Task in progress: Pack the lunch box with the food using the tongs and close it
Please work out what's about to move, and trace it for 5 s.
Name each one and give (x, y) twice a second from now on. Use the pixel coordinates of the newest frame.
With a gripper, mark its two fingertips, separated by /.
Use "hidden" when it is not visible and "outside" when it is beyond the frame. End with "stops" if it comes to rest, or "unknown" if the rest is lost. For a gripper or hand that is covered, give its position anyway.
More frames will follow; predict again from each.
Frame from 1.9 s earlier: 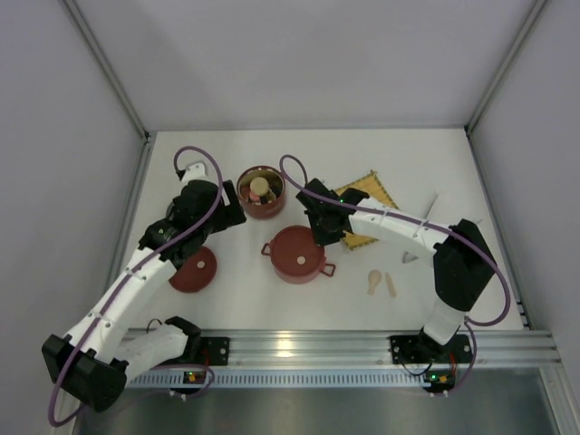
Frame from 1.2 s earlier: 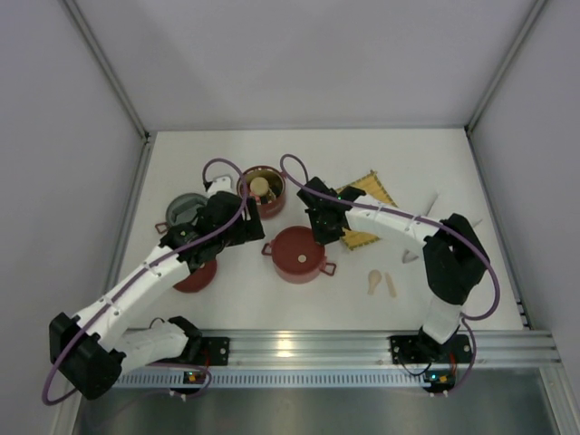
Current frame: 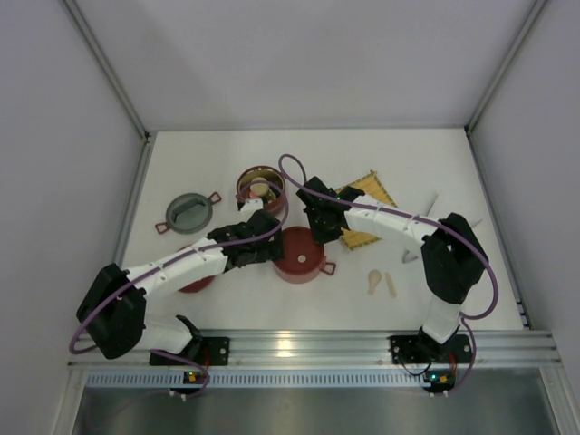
red lidded pot with two handles: (298, 255) (298, 255) (298, 254) (298, 254) (298, 254) (296, 253) (295, 251) (296, 247) (298, 242) (299, 239) (302, 239)
robot's right gripper: (318, 242)/(323, 241) (316, 242)/(322, 240) (315, 242)/(321, 240) (314, 242)/(321, 240) (313, 241)/(320, 239) (312, 240)/(320, 238) (306, 232)/(313, 231) (301, 225)/(309, 224) (302, 218)/(310, 217) (306, 215)/(314, 214) (318, 220)/(327, 218)

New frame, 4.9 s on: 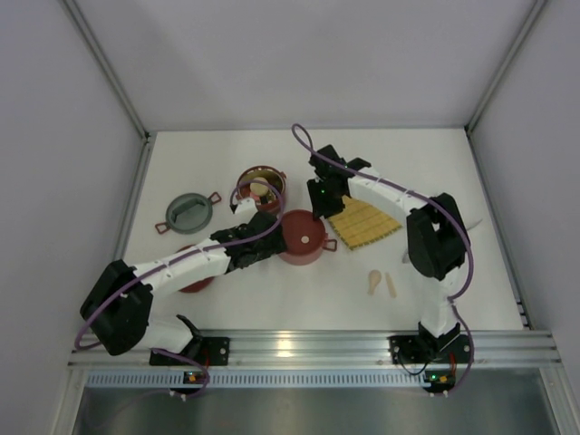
red lidded pot with two handles: (301, 237) (299, 244) (294, 249) stops
round dark red lid: (192, 268) (192, 268) (192, 268) (192, 268) (192, 268) (192, 268) (192, 268) (192, 268) (193, 271) (198, 256) (206, 232)
robot's left gripper: (250, 254)/(279, 245) (249, 257)/(279, 249) (242, 241)/(274, 235) (212, 172)/(248, 156) (169, 145)/(208, 124) (149, 151)/(187, 130) (153, 155)/(191, 135) (151, 157)/(188, 137) (152, 158)/(189, 138) stops
robot's right gripper: (316, 218)/(325, 217) (324, 222)/(333, 220) (326, 195)/(336, 193) (276, 211)/(285, 207) (223, 236)/(232, 232) (209, 255)/(219, 250) (207, 261)/(217, 255) (209, 262)/(215, 259) (211, 261)/(214, 259) (218, 258)/(220, 257) (230, 215)/(231, 215)

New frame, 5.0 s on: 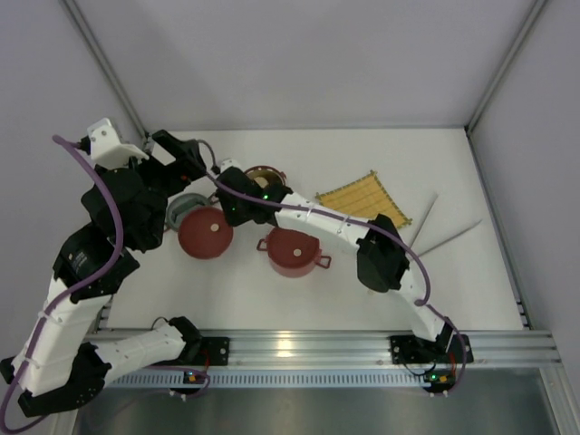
round dark red lid: (205, 233) (224, 215) (244, 198) (260, 183) (261, 185) (261, 186) (263, 188) (263, 187) stops
robot's left gripper: (155, 160)/(193, 141) (169, 162)/(207, 144) (205, 170)/(243, 158) (205, 171)/(242, 159) (209, 173)/(246, 161) (212, 175)/(249, 164) (216, 185)/(249, 175) (216, 196)/(246, 185) (215, 204)/(242, 192) (216, 203)/(242, 189) (219, 200)/(243, 184)
robot's right gripper: (227, 219)/(229, 218) (278, 174)/(280, 173) (282, 173)/(284, 173) (281, 178)/(283, 177) (282, 180)/(283, 180) (281, 182)/(283, 182) (283, 184)/(287, 184) (283, 184)/(289, 183) (288, 184)/(294, 183) stops

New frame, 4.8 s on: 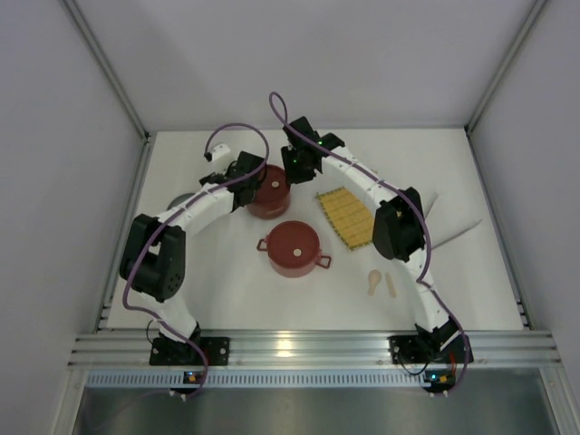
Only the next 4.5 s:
robot's left gripper: (218, 200)/(243, 185) (221, 199)/(245, 183) (227, 202)/(250, 184) (227, 211)/(250, 192) (222, 217)/(245, 199) (222, 211)/(245, 194) (223, 207)/(247, 190) (219, 202)/(246, 189) (218, 194)/(248, 183) (232, 225)/(263, 218)
robot's right gripper: (288, 184)/(295, 183) (287, 183)/(293, 182) (285, 181)/(292, 180) (285, 181)/(292, 180) (285, 180)/(292, 179) (285, 180)/(292, 179) (288, 180)/(297, 179) (293, 180)/(303, 178) (305, 171)/(315, 170) (316, 258)/(327, 256)

